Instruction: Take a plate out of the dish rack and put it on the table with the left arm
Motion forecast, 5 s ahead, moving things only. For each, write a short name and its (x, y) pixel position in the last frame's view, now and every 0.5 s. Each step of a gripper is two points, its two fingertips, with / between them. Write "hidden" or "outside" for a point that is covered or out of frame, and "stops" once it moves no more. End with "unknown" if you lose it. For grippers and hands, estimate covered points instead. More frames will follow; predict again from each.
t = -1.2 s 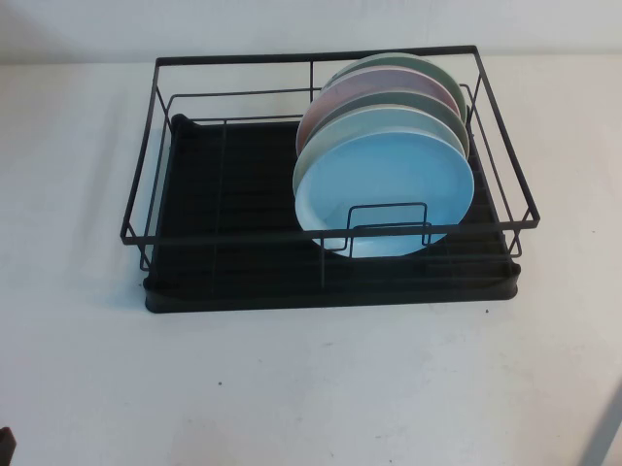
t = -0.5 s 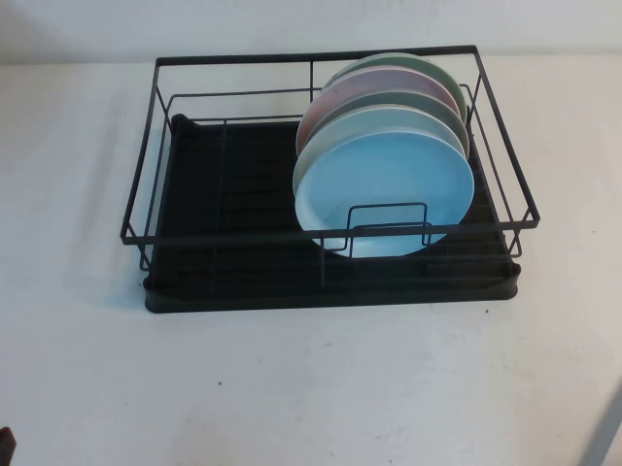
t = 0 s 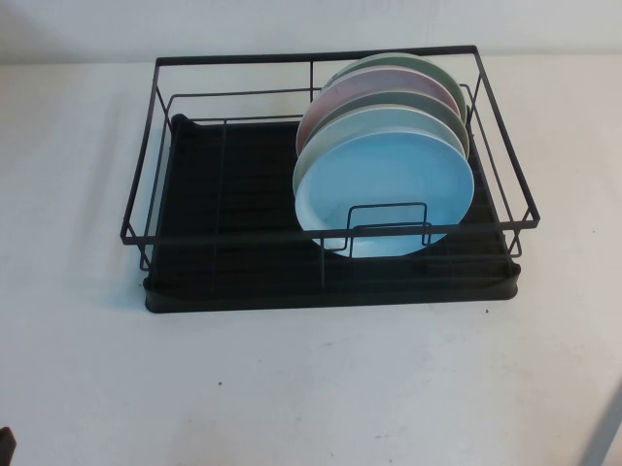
blue plate: (384, 193) (384, 193) (384, 193) (384, 193) (384, 193) (384, 193) (384, 192) (388, 186) (406, 159) (390, 302) (346, 388)
robot's left gripper: outside outside outside (38, 337)/(38, 337) (162, 186)/(172, 205) (325, 117)/(345, 159) (355, 127)/(378, 169) (365, 135)/(369, 142) outside (339, 310)/(345, 313) (260, 358)/(265, 357)

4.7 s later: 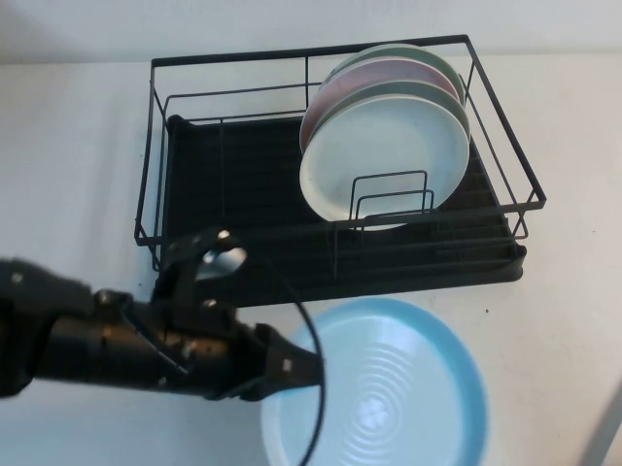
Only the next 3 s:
blue plate: (374, 404) (328, 378) stops
robot's left gripper: (313, 368)/(319, 369) (264, 362)/(276, 359) (208, 328)/(243, 327) (184, 299)/(186, 300) (97, 373)/(98, 374) outside (7, 440)/(7, 440)

